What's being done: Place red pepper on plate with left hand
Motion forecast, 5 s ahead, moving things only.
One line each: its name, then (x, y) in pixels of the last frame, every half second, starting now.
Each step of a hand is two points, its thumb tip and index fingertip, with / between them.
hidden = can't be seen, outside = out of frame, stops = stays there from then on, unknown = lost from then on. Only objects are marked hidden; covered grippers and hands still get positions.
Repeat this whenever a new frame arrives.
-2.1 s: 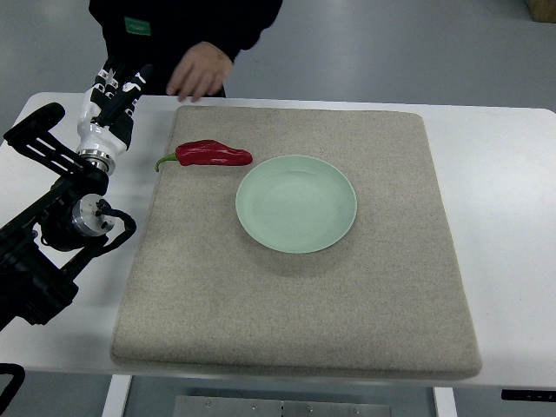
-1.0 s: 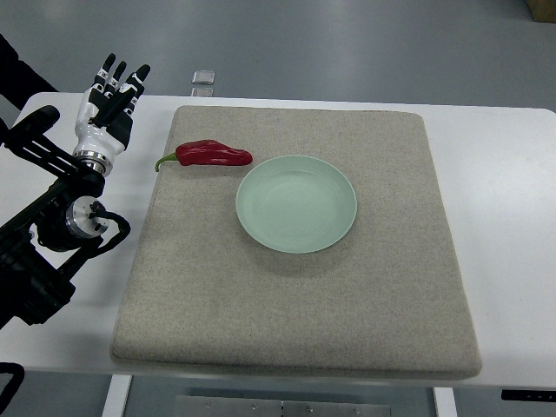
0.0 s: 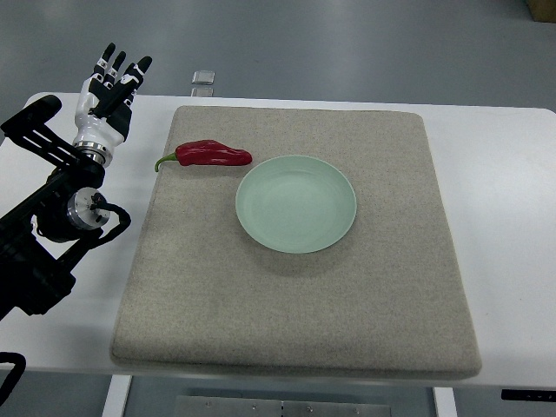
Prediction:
left robot hand: (135, 81)/(149, 58) (138, 77)/(154, 54) (189, 81)/(162, 35) (216, 114)/(189, 49) (216, 142)/(207, 69) (201, 157)/(212, 85) (195, 168)/(209, 106) (203, 167)/(218, 126) (204, 165)/(217, 132) (205, 164)/(217, 137) (207, 164)/(220, 138)

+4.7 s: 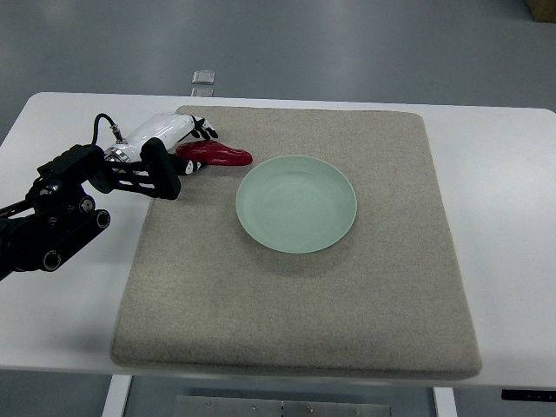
red pepper: (209, 154) (209, 155) (211, 156) (212, 153) (221, 142) (262, 132) (297, 167) (305, 190) (303, 188) (303, 181) (303, 179)
left robot hand: (206, 164)/(218, 137) (208, 163)/(221, 138) (210, 164)/(219, 142) (211, 161)/(219, 140) (220, 150)/(228, 129) (259, 141)/(272, 118) (293, 175)/(309, 155) (301, 197)/(318, 179) (298, 198)/(318, 176) (292, 203)/(324, 160) (283, 164)/(293, 100)

